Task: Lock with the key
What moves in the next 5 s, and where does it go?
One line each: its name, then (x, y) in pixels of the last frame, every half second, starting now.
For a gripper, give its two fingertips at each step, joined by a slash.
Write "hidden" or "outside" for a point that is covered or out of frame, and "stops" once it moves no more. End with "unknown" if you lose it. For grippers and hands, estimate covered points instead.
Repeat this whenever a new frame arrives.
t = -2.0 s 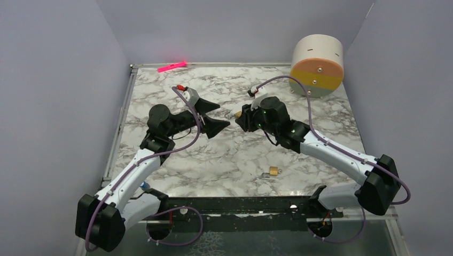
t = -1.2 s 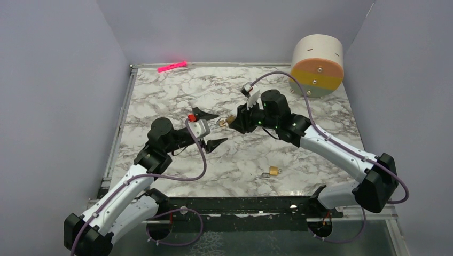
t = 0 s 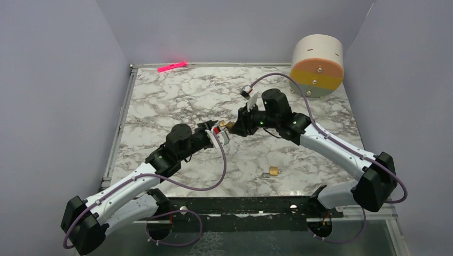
small silver key: hidden hidden hidden hidden (234, 119) (239, 126) (241, 129) (243, 131) (244, 132) hidden hidden
robot's left gripper: (220, 122)/(224, 131) (222, 124)/(225, 132) (224, 128)/(224, 128) (224, 128)/(224, 128) (224, 126)/(224, 126) (226, 128)/(226, 128) (228, 127)/(228, 127) (231, 129)/(231, 129) (232, 129)/(232, 129) (232, 129)/(232, 129) (229, 121)/(232, 133)
robot's right gripper: (230, 130)/(234, 126) (230, 130)/(234, 127) (230, 130)/(234, 126) (230, 129)/(244, 117) (248, 110)/(263, 103) (241, 115)/(250, 104) (242, 125)/(247, 111) (242, 129)/(243, 113) (238, 132)/(238, 120) (235, 130)/(235, 124) (235, 129)/(235, 128)

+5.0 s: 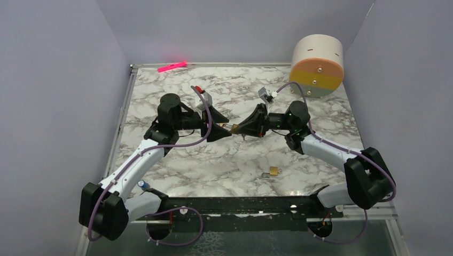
robot's left gripper: (229, 121)/(232, 133) (228, 121)/(230, 132) (228, 126)/(229, 130) (228, 128)/(228, 128) (229, 126)/(229, 126) (230, 125)/(230, 125) (232, 124)/(232, 124) (235, 123)/(235, 123) stops

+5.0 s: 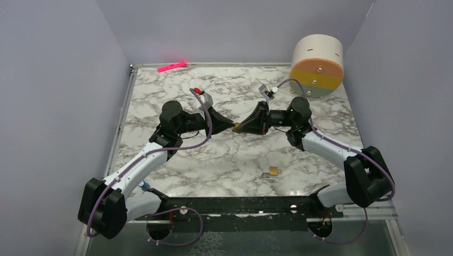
robot's left gripper: (235, 125)/(235, 125) (235, 125)/(235, 125) (235, 124)/(235, 124) (234, 125)/(234, 125) (229, 128)/(229, 128) (228, 128)/(228, 128) (226, 128)/(226, 128) stops

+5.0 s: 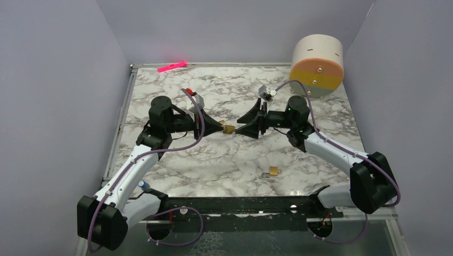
brass padlock: (227, 129) (227, 129) (227, 129) (227, 129) (226, 127) (225, 127) (224, 126) (220, 122) (210, 126) stops
small silver key: (236, 131) (236, 131) (236, 130) (236, 130) (237, 128) (239, 127) (240, 127) (246, 118) (249, 115) (248, 117) (247, 118)
robot's left gripper: (224, 127)/(224, 127) (224, 127)/(224, 127) (224, 127)/(224, 127) (223, 126)/(223, 126) (222, 126)/(222, 126) (222, 125)/(222, 125) (222, 125)/(222, 125) (217, 121)/(217, 121) (208, 125)/(208, 125) (205, 125)/(205, 125) (209, 127)/(209, 127)
robot's right gripper: (236, 130)/(237, 121) (236, 132)/(236, 124) (235, 130)/(235, 129) (237, 130)/(236, 130) (240, 129)/(240, 128) (242, 128)/(242, 127) (242, 128)/(242, 128) (249, 119)/(249, 118) (251, 117)/(251, 116) (250, 119)/(250, 119) (249, 120)/(249, 120)

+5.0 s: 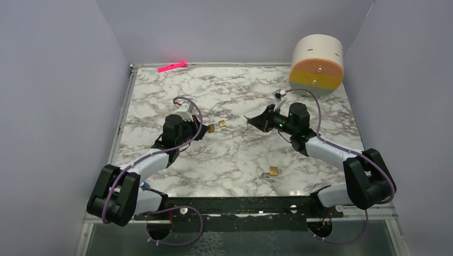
brass padlock: (210, 129) (212, 129) (217, 132) (220, 135) (222, 136) (223, 136) (222, 137) stops
small silver key: (247, 118) (246, 120) (243, 124) (240, 126) (237, 130) (234, 137) (234, 141) stops
robot's left gripper: (208, 127)/(208, 127) (211, 128)/(211, 128) (215, 130)/(215, 130) (221, 132)/(221, 132) (222, 134)/(222, 134) (222, 134)/(222, 134) (219, 136)/(220, 136) (210, 137)/(219, 138) (200, 131)/(217, 132) (197, 122)/(215, 123) (195, 125)/(213, 126)
robot's right gripper: (249, 120)/(249, 120) (248, 122)/(248, 121) (245, 126)/(245, 126) (242, 127)/(242, 127) (239, 131)/(239, 131) (235, 138)/(236, 138) (236, 142)/(237, 142) (233, 142)/(239, 140) (235, 128)/(249, 124) (259, 142)/(278, 145) (265, 166)/(284, 170)

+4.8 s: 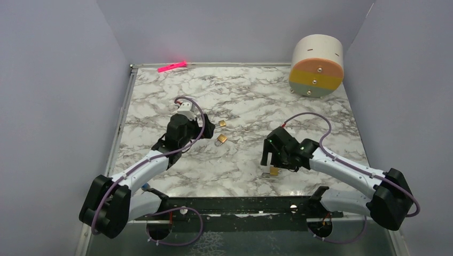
brass padlock with key: (272, 172) (272, 172) (271, 172) (271, 171) (270, 170) (260, 159) (255, 151) (256, 148) stops
robot's left gripper: (196, 124)/(214, 125) (195, 126)/(213, 126) (196, 126)/(213, 127) (195, 128)/(213, 129) (195, 128)/(213, 129) (197, 129)/(214, 130) (225, 137)/(236, 144) (235, 144)/(244, 152) (239, 142)/(248, 149) stops
robot's right gripper: (263, 162)/(282, 165) (268, 166)/(282, 168) (268, 168)/(281, 170) (269, 169)/(278, 171) (269, 167)/(276, 168) (257, 154)/(264, 154) (252, 148)/(259, 147) (253, 142)/(259, 141) (253, 141)/(259, 141) (253, 140)/(259, 139) (249, 144)/(255, 142)

